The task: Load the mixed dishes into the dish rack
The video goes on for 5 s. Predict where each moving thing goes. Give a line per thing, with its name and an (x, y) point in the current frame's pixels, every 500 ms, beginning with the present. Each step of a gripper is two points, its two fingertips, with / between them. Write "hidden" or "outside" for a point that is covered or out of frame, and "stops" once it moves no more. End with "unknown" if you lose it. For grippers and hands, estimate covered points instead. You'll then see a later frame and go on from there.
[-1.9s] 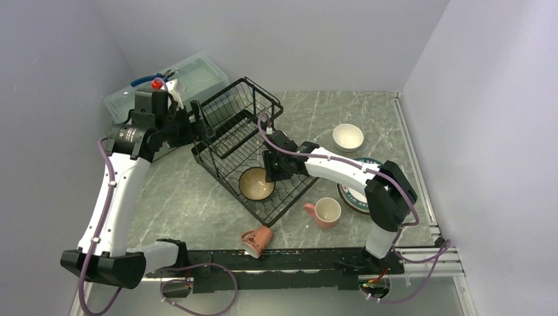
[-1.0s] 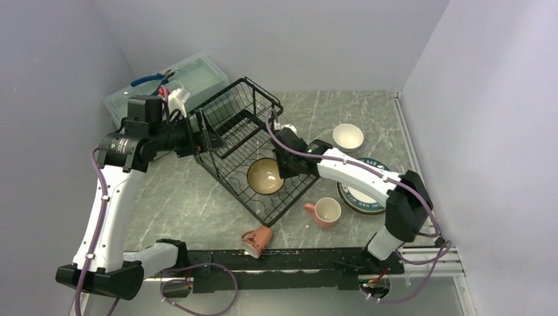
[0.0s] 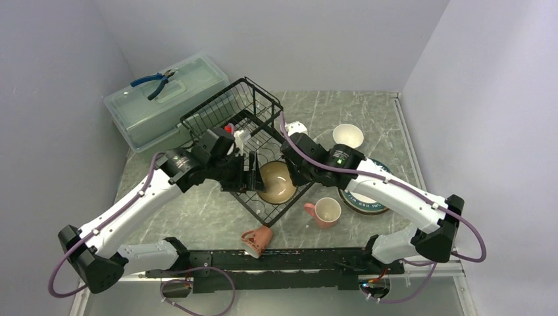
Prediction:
blue bowl with tan interior: (276, 182) (276, 184) (275, 185) (271, 187) (266, 189) (263, 189) stops
robot's left gripper: (247, 190)/(266, 189) (251, 189)/(266, 187) (261, 190)/(261, 190) (258, 193)/(259, 193) (257, 193)/(258, 193) (257, 193)/(258, 193) (255, 192)/(255, 192) stops
robot's right gripper: (293, 176)/(294, 175) (295, 177)/(296, 177) (291, 177)/(292, 176) (281, 178)/(302, 170) (283, 185)/(305, 176) (279, 191)/(292, 181) (276, 193)/(283, 183) (270, 195)/(276, 185) (266, 197)/(275, 188) stops

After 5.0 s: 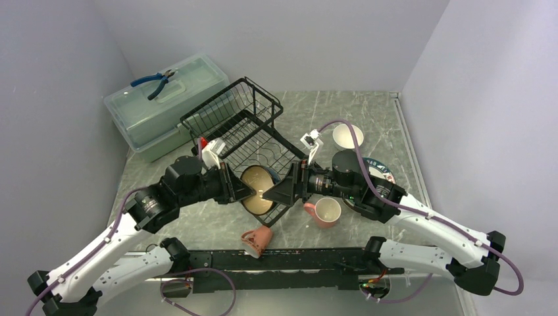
blue bowl with tan interior: (259, 190) (263, 193) (268, 181) (273, 171) (280, 166) (288, 164) (297, 161) (300, 161) (299, 163) (294, 165) (292, 165)
robot's left gripper: (253, 190)/(255, 190) (247, 186)/(257, 185) (242, 185)/(253, 185) (238, 179)/(250, 179) (237, 177)/(250, 179) (235, 176)/(248, 179) (232, 176)/(245, 180) stops
robot's right gripper: (263, 195)/(275, 188) (266, 192)/(280, 186) (268, 178)/(283, 175) (272, 168)/(288, 166) (273, 163)/(290, 159) (281, 159)/(299, 152) (290, 163)/(305, 151) (293, 167)/(307, 153) (291, 167)/(306, 153) (286, 167)/(300, 153) (285, 168)/(299, 155)

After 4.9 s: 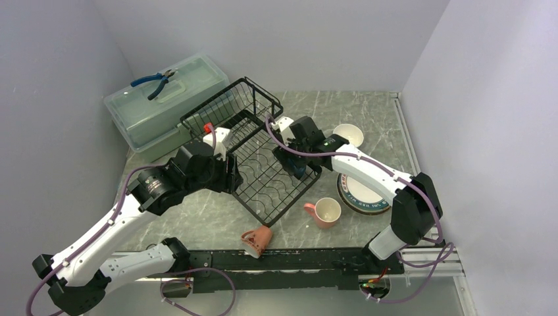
robot's left gripper: (229, 175)/(242, 179) (228, 175)/(242, 179) (228, 174)/(242, 178) (230, 174)/(244, 178) (231, 174)/(245, 178) (232, 174)/(246, 177) (233, 173)/(247, 177) (233, 173)/(248, 177) (234, 172)/(249, 177) (233, 167)/(253, 175) (233, 163)/(256, 174)
robot's right gripper: (285, 168)/(299, 154) (286, 173)/(300, 160) (283, 175)/(297, 163) (284, 174)/(299, 162) (284, 173)/(299, 162) (283, 171)/(298, 160) (282, 171)/(299, 159) (282, 165)/(301, 151) (283, 153)/(303, 139) (312, 139)/(338, 134) (342, 130)/(368, 135)

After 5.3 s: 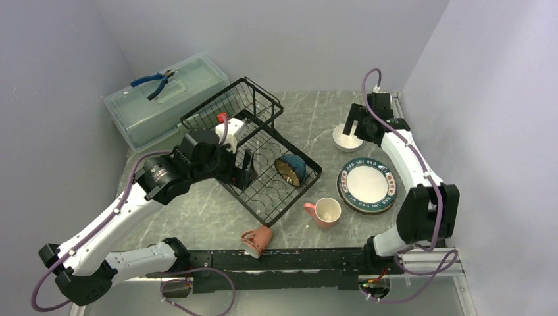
white bowl: (348, 137) (348, 137) (347, 137) (344, 137) (341, 137) (333, 131) (320, 130) (301, 143) (280, 157) stops
robot's left gripper: (234, 163)/(257, 175) (239, 164)/(261, 176) (240, 164)/(262, 176) (241, 165)/(263, 176) (243, 165)/(265, 176) (246, 163)/(269, 172) (250, 153)/(274, 158) (249, 149)/(274, 150) (251, 150)/(275, 151) (252, 152)/(271, 154) (257, 156)/(268, 157)
robot's right gripper: (348, 131)/(371, 138) (351, 134)/(366, 140) (352, 138)/(363, 142) (354, 141)/(358, 142) (353, 143)/(354, 143) (349, 129)/(349, 130) (341, 130)/(341, 130) (320, 141)/(320, 141) (297, 150)/(297, 150) stops

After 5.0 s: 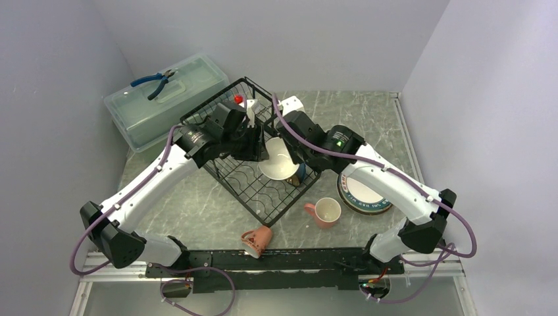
white bowl: (279, 159) (277, 159) (276, 158) (274, 162) (270, 163) stops
robot's left gripper: (257, 155)/(268, 157) (265, 158)/(265, 158) (265, 158)/(265, 158) (262, 162)/(262, 162) (263, 162)/(263, 162) (258, 163)/(258, 163) (260, 162)/(260, 162) stops
robot's right gripper: (296, 149)/(297, 149) (295, 147)/(295, 147) (293, 148)/(311, 141) (295, 155)/(323, 143) (292, 162)/(314, 152) (281, 170)/(295, 160) (275, 170)/(285, 161) (271, 168)/(280, 161) stops

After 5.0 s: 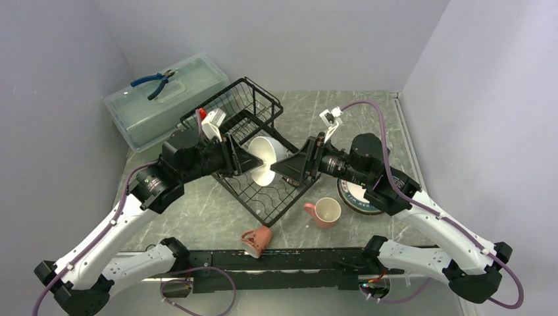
white bowl: (267, 161) (272, 158) (276, 152) (277, 160) (278, 166) (273, 173) (271, 181) (270, 182) (270, 185) stops
robot's left gripper: (257, 161)/(262, 160) (251, 163)/(261, 162) (241, 162)/(253, 162) (233, 160)/(246, 162) (224, 157)/(238, 160) (221, 158)/(235, 162) stops
robot's right gripper: (272, 165)/(283, 159) (275, 162)/(288, 157) (276, 154)/(290, 151) (275, 164)/(290, 156) (276, 172)/(290, 160) (270, 181)/(282, 166) (268, 191)/(279, 176) (268, 192)/(278, 176) (267, 195)/(278, 179) stops

